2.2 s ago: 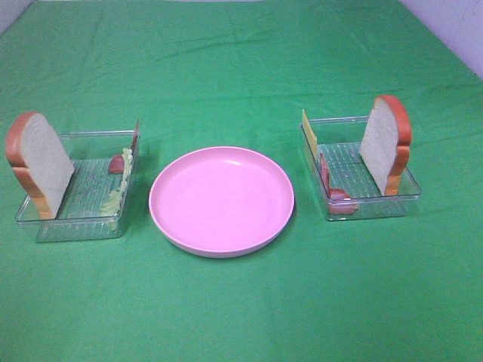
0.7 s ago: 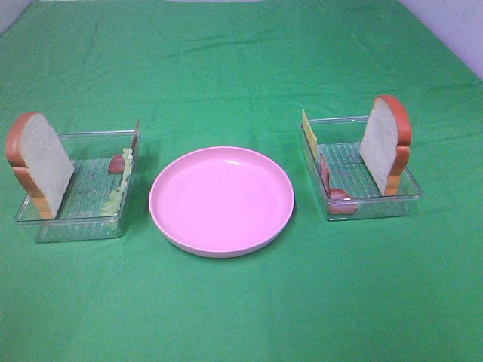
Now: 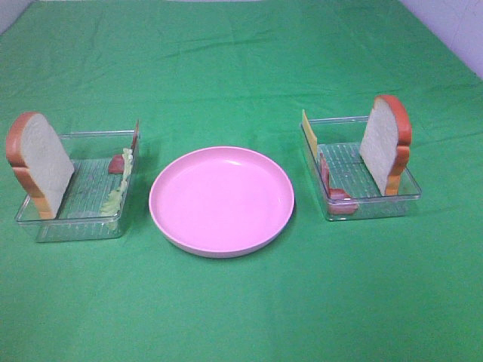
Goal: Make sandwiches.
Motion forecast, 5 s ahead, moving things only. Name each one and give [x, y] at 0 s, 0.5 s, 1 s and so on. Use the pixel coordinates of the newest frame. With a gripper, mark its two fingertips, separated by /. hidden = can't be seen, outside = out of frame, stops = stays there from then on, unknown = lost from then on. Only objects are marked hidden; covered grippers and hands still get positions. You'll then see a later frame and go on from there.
white bread slice: [40, 164] [40, 164] [40, 164] [40, 164] [40, 164] [37, 153] [32, 134] [71, 66] [159, 85] [215, 144] [237, 183]
left gripper: outside outside outside [0, 130]/[16, 127] [3, 142]/[42, 143] [4, 136]/[45, 137] [5, 115]/[29, 116] [36, 45]/[59, 38] [127, 71]/[148, 61] [187, 132]/[207, 125] [212, 170]/[231, 165]

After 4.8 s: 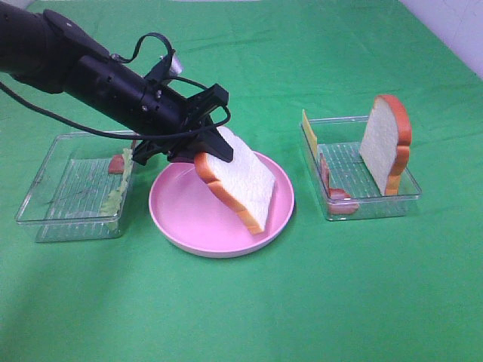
white bread slice: [235, 179] [239, 189] [232, 189] [222, 203] stops
pale green lettuce leaf: [118, 189] [118, 189] [118, 189] [118, 189] [118, 189] [118, 189] [118, 189] [118, 189] [119, 188] [139, 182] [182, 169]
left gripper: [211, 166]/[230, 161] [213, 174]/[234, 170] [198, 164]/[249, 153] [159, 143]/[216, 147] [127, 127]/[187, 133] [116, 136]/[173, 141] [106, 162]/[163, 169] [111, 179]/[152, 184] [123, 181]/[140, 184] [142, 172]/[149, 175] [173, 156]/[180, 158]

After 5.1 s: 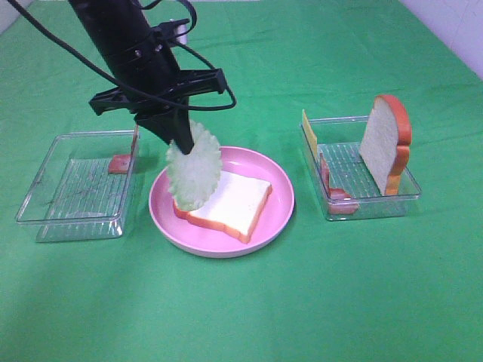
pale green lettuce leaf: [193, 165] [214, 169] [224, 189] [218, 191] [214, 194] stops
left gripper: [181, 152]/[188, 154] [203, 158]/[209, 159] [205, 178]/[211, 178] [205, 176]/[211, 177] [186, 150]/[223, 154] [161, 136]/[214, 142] [135, 134]/[189, 139] [109, 131]/[164, 136] [111, 133]/[152, 136] [119, 135]/[143, 137] [128, 138]/[134, 139]

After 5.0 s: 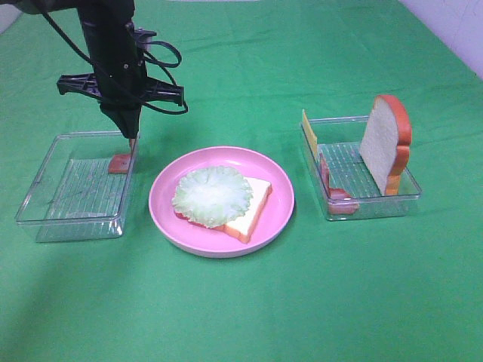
bacon strip: [127, 152] [143, 119] [215, 131] [259, 156] [238, 176] [234, 180] [229, 186] stops
left gripper: [128, 138]/[134, 139] [136, 98]/[142, 98] [203, 112]/[209, 111] [239, 139]/[246, 138] [208, 158]/[215, 159] [196, 151]/[217, 154] [180, 138]/[230, 147] outside outside outside outside

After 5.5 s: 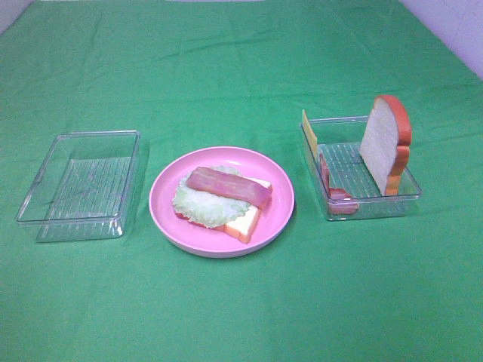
bacon strip: [334, 189] [334, 189] [334, 189] [334, 189] [334, 189] [334, 189] [334, 189] [334, 189] [332, 175] [329, 149] [329, 126]
right gripper: outside outside outside [462, 167]/[481, 181] [408, 118]/[458, 129] [332, 145]/[380, 145] [309, 160]/[351, 161] [315, 170]/[337, 169] [326, 158]/[334, 155] [329, 132]/[337, 130] [331, 102]/[339, 102]

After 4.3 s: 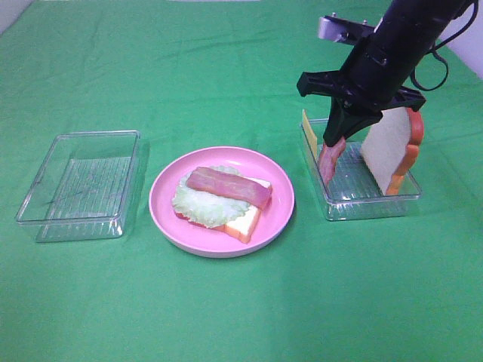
bacon strip: [330, 160] [329, 136] [322, 119] [275, 144] [229, 169] [200, 187] [207, 193] [211, 195] stops
right gripper: [328, 146]/[336, 143] [330, 116]/[338, 115] [327, 94]/[335, 94] [285, 121]/[293, 120] [243, 148]/[251, 146] [217, 162]/[232, 160] [219, 151]/[258, 151] [252, 122]/[302, 115] [292, 113]/[337, 106] [294, 130]/[327, 127] [302, 138]/[318, 136]

